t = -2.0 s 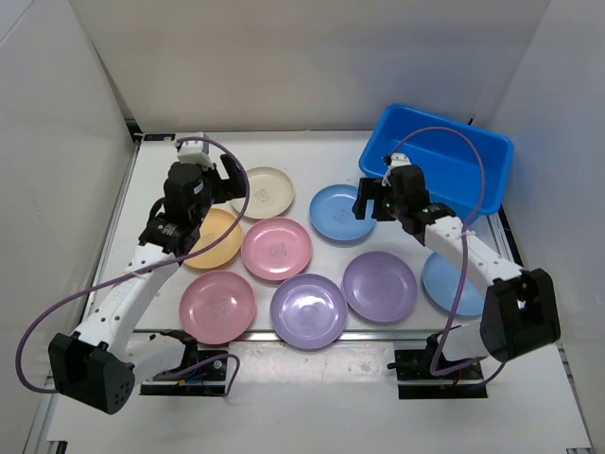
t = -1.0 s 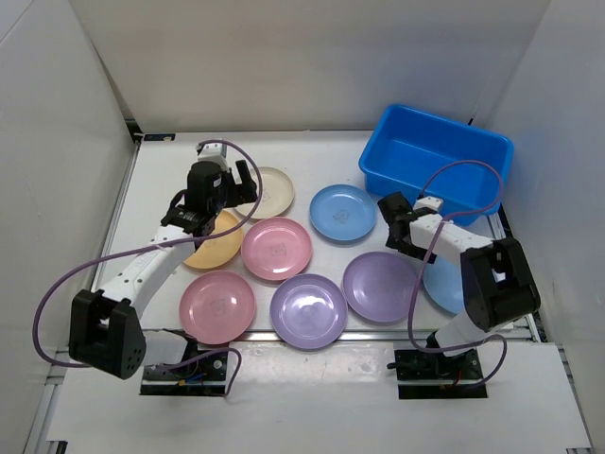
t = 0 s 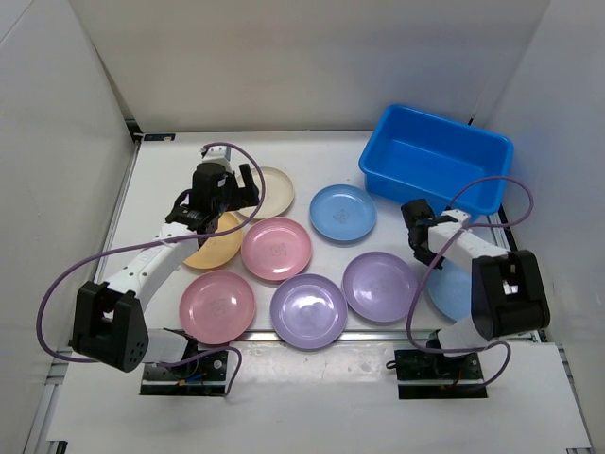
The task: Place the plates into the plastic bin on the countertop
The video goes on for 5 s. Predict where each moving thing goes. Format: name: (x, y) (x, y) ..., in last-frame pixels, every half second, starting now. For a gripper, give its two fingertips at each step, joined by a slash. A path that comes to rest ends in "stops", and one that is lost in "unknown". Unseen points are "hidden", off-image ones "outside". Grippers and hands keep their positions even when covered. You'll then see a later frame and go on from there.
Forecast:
light blue plate: (461, 289) (412, 248) (449, 143) (442, 156) (437, 168) stops
light blue plate: (343, 213) (343, 213) (343, 213) (343, 213) (343, 213) (341, 215) (338, 209) (342, 187) (372, 168) (436, 146) (440, 163)
robot's left gripper: (227, 193)/(257, 189) (225, 190)/(255, 186) (227, 190)/(256, 186) (264, 175)/(289, 181) (301, 192)/(322, 203) (317, 202)/(317, 202) (310, 193)/(310, 193) (314, 174)/(314, 174) (293, 146)/(317, 156) (227, 156)/(252, 157) (229, 174)/(251, 175)
robot's right gripper: (437, 265)/(437, 265) (382, 222)/(382, 222) (411, 138)/(411, 138) (414, 157)/(414, 157) (405, 160)/(420, 159) (407, 134)/(436, 138) (385, 184)/(412, 183) (370, 192)/(370, 192) (407, 148)/(407, 148) (460, 170)/(460, 170) (463, 177)/(466, 180)

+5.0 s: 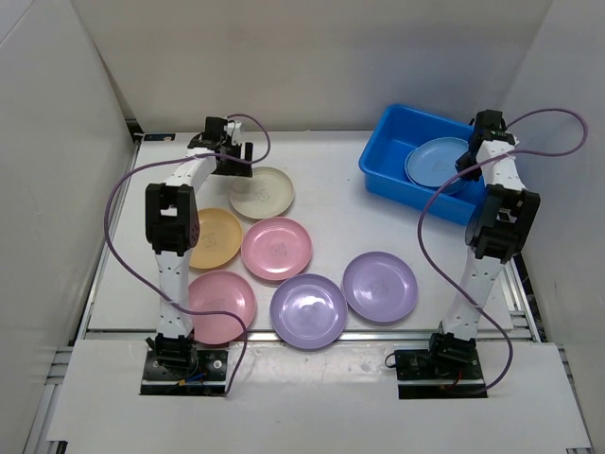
cream plate: (262, 192) (264, 190) (277, 172) (303, 165) (305, 176) (311, 174) (333, 162) (444, 140) (434, 158) (429, 164) (429, 164)
robot's left gripper: (229, 174)/(251, 175) (244, 179)/(244, 179) (248, 164)/(248, 164) (274, 151)/(274, 151) (276, 163)/(276, 163) (281, 158)/(281, 158) (269, 153)/(293, 161) (243, 198)/(270, 199) (228, 223)/(257, 220) stops
robot's right gripper: (464, 178)/(465, 179) (445, 152)/(468, 169) (370, 151)/(399, 153) (337, 170)/(362, 168) (349, 162)/(377, 159) (339, 173)/(349, 172) (362, 164)/(362, 164) (464, 159)/(464, 159) (450, 163)/(461, 177) (407, 157)/(437, 167) (403, 278)/(431, 291)

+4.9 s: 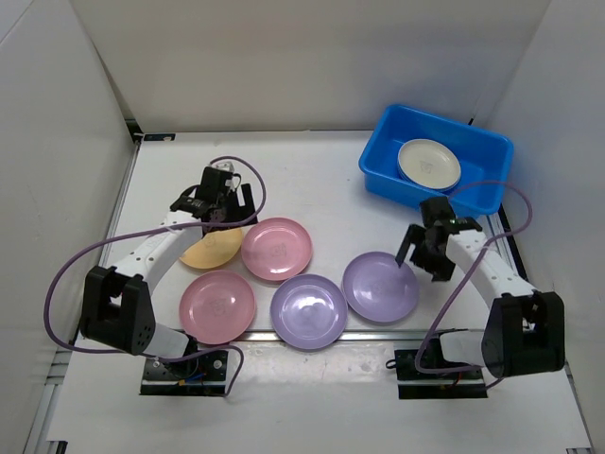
purple plate: (379, 287) (373, 276) (383, 217) (429, 158) (431, 155) (428, 160) stops
pink plate: (276, 249) (276, 249) (276, 249) (276, 249) (276, 249) (276, 249) (275, 254) (274, 256) (275, 256) (293, 231) (301, 217)
robot's left gripper: (226, 225)/(255, 220) (228, 229)/(258, 225) (229, 229)/(259, 225) (235, 221)/(264, 222) (255, 199)/(278, 211) (264, 194)/(282, 211) (269, 206)/(283, 222) (268, 196)/(282, 211) (269, 221)/(279, 231) (278, 217)/(278, 217) (286, 179)/(286, 179)
robot's right gripper: (402, 265)/(431, 278) (406, 290)/(407, 291) (419, 234)/(419, 234) (457, 171)/(457, 171) (455, 172)/(455, 172) (445, 154)/(458, 174) (440, 144)/(459, 164) (430, 153)/(452, 171) (430, 168)/(453, 187) (418, 172)/(444, 187) (338, 200)/(361, 195)

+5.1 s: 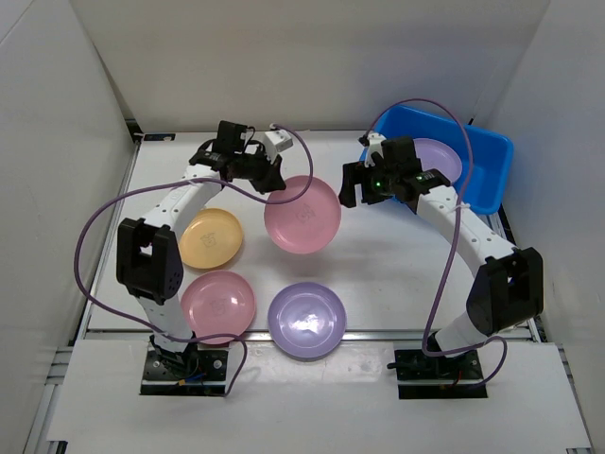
pink plate: (302, 214) (304, 215) (322, 201) (417, 137) (433, 152) (430, 157) stops
purple plate: (306, 320) (306, 320) (306, 320) (306, 320) (306, 320) (306, 320) (321, 304) (337, 249) (342, 231) (360, 169) (427, 138)
robot's left gripper: (286, 186)/(286, 186) (287, 188)/(287, 188) (282, 174)/(297, 191) (273, 205)/(294, 217) (277, 270)/(299, 278) (280, 289)/(296, 296) (294, 278)/(294, 278) (309, 231)/(309, 231) (312, 211)/(313, 211) (272, 173)/(300, 182) (172, 239)/(193, 219)
robot's right gripper: (338, 200)/(362, 194) (329, 196)/(353, 191) (338, 197)/(338, 197) (465, 145)/(465, 146) (454, 164)/(457, 167) (445, 147)/(467, 168) (397, 191)/(423, 203) (360, 226)/(383, 225) (369, 231)/(371, 230) (388, 176)/(388, 176) (456, 166)/(456, 166)

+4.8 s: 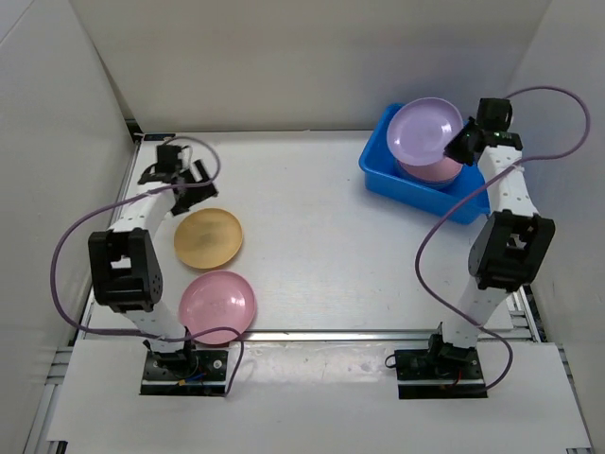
purple plate: (425, 131) (429, 151) (430, 157) stops
yellow plate: (209, 237) (209, 237) (210, 236) (217, 212) (262, 181) (289, 182) (358, 151) (440, 141) (431, 155) stops
pink plate: (217, 306) (217, 306) (217, 306) (217, 306) (217, 306) (217, 306) (217, 306) (217, 306) (217, 306) (217, 306) (252, 264)
robot's left gripper: (191, 208)/(216, 195) (169, 245)/(189, 224) (169, 254)/(187, 234) (190, 232)/(190, 232) (227, 180)/(227, 180) (261, 184)/(261, 184) (249, 193)/(275, 190) (254, 267)/(283, 270) (246, 290)/(276, 292) (248, 303)/(259, 304) (270, 274)/(271, 274)
robot's right gripper: (446, 153)/(446, 153) (442, 164)/(452, 180) (445, 148)/(464, 172) (438, 150)/(465, 169) (324, 184)/(346, 181) (310, 193)/(324, 190) (348, 173)/(350, 173) (451, 159)/(453, 161) (440, 154)/(455, 174) (455, 138)/(476, 162) (415, 159)/(439, 176)

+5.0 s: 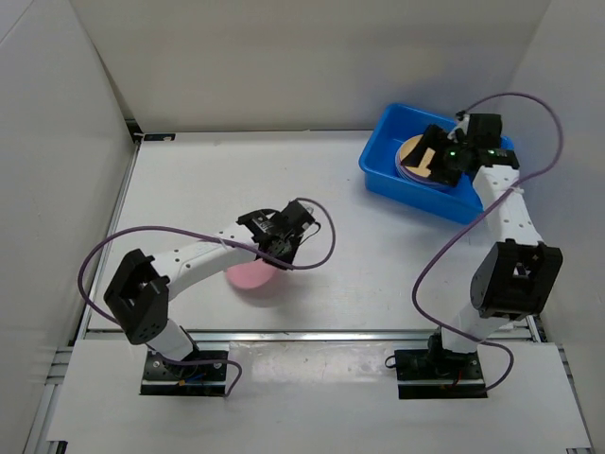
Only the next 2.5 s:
pink plate: (254, 261) (293, 234) (300, 226) (345, 183) (406, 154) (433, 151)
robot's left gripper: (282, 265)/(282, 265) (308, 258)/(308, 258) (315, 248)/(315, 249) (305, 218)/(329, 242) (242, 195)/(269, 193) (222, 190)/(249, 184)
robot's right gripper: (401, 163)/(425, 177) (323, 193)/(344, 195) (320, 211)/(325, 211) (341, 193)/(342, 193) (450, 151)/(451, 152) (451, 147)/(466, 164)

